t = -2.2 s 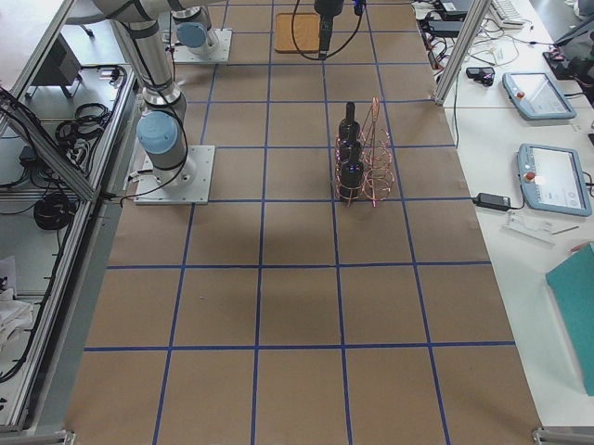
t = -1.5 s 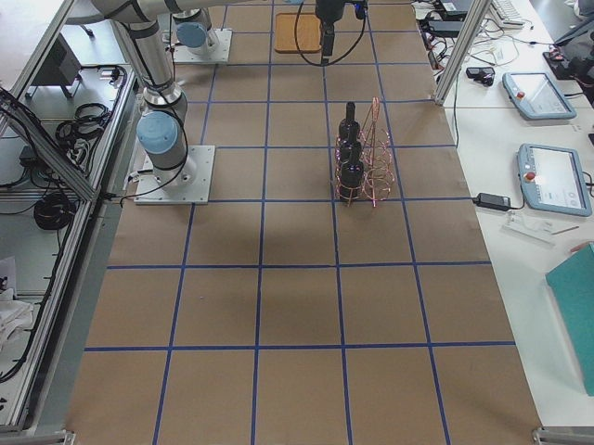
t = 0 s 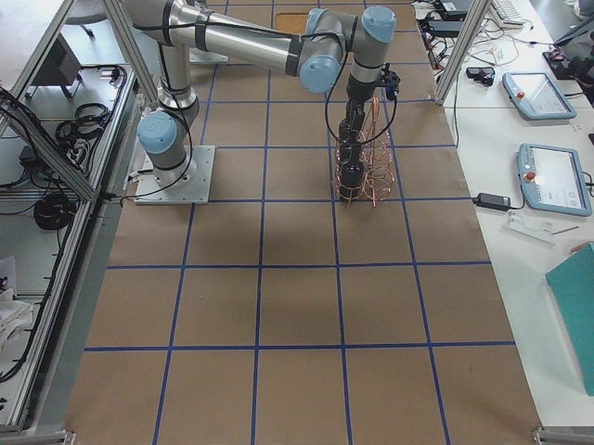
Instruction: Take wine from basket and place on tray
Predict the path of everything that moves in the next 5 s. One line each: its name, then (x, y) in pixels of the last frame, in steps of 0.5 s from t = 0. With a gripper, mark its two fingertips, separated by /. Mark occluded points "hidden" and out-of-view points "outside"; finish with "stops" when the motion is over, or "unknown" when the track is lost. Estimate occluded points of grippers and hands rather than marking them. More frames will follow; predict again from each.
dark wine bottle: (350, 157) (350, 157) (350, 157) (350, 157) (350, 156) (350, 155) (344, 142) (331, 113) (318, 84) (309, 68) (302, 58)
robot's right gripper: (351, 115)/(352, 134) (351, 120)/(353, 138) (354, 126)/(356, 139) (350, 130)/(351, 142) (351, 131)/(352, 142) (349, 133)/(350, 140) (349, 130)/(350, 137) (346, 99)/(347, 106) (318, 58)/(318, 65) (303, 31)/(302, 37) (301, 34)/(298, 39)

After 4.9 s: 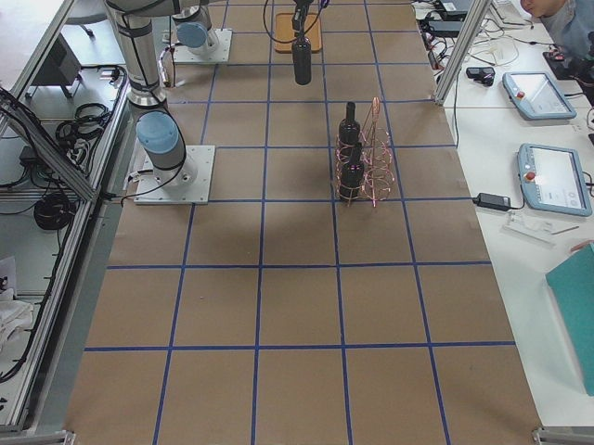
robot's left gripper: outside outside outside outside outside outside outside outside/(302, 2) (306, 11)/(303, 22) (301, 24)/(297, 35) (301, 31)/(298, 39)
robot's right gripper: (300, 33)/(298, 38) (301, 36)/(298, 41) (302, 38)/(298, 43) (313, 27)/(306, 40) (329, 47)/(333, 64) stops

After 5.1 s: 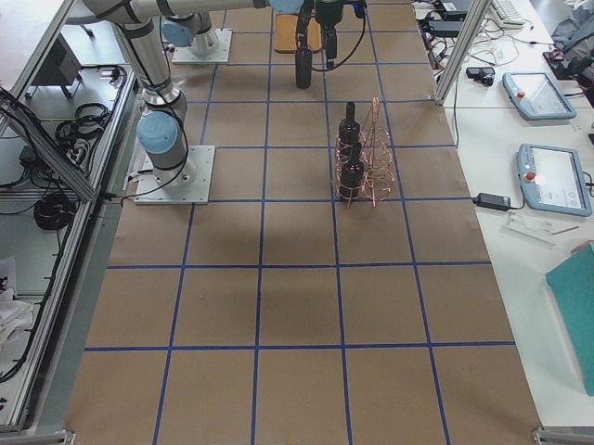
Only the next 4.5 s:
dark wine bottle: (303, 62) (310, 48) (316, 33) (319, 20) (309, 9) (304, 12) (299, 15) (295, 18) stops
robot's left gripper: (301, 33)/(298, 39) (300, 34)/(299, 38) (310, 14)/(309, 19) outside outside outside outside outside outside outside

